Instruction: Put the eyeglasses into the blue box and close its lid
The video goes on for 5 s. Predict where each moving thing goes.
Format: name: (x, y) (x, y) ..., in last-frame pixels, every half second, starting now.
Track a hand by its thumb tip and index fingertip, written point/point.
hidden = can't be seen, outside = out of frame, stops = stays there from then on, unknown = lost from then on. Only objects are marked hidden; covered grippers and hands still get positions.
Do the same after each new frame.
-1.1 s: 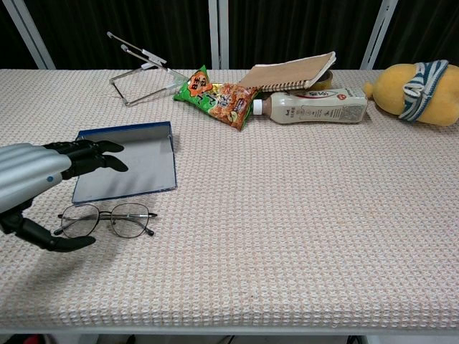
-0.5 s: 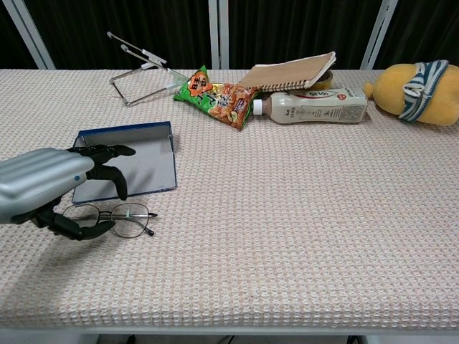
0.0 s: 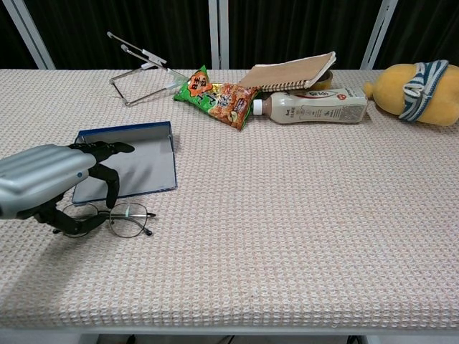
round wire-frame eyeglasses: (105, 220) (101, 214) (108, 188) (118, 159) (119, 150) (120, 143) (124, 148) (124, 148) (125, 145) (125, 140) (125, 140)
five-fingered robot hand: (106, 216)/(110, 207) (103, 209)/(103, 205) (107, 183)/(107, 180) (116, 155)/(115, 152) (119, 146)/(118, 142) (120, 138)/(123, 130) (120, 144)/(120, 135) (124, 145)/(135, 108) (120, 161)/(128, 147) (117, 169)/(124, 144) (119, 185)/(120, 152)

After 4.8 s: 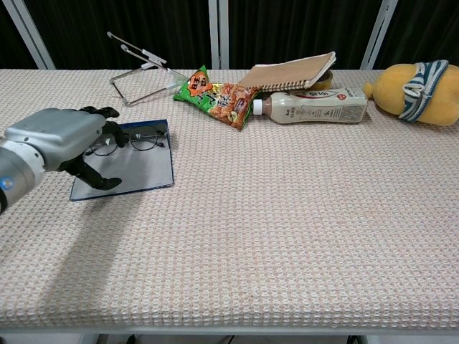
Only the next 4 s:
round wire-frame eyeglasses: (125, 140) (125, 140) (125, 139) (127, 133) (128, 130) hidden hidden hidden hidden
blue folding glasses box: (123, 160) (123, 160) (123, 158) (124, 146) (126, 139) (119, 147) (91, 164) (71, 186) (66, 205)
five-fingered robot hand: (120, 180)/(122, 146) (116, 192)/(118, 162) (115, 195)/(116, 166) (109, 177)/(112, 158) (106, 151)/(112, 148) (102, 148)/(108, 137) (80, 147)/(87, 140) (64, 155)/(74, 147) (60, 169)/(75, 157)

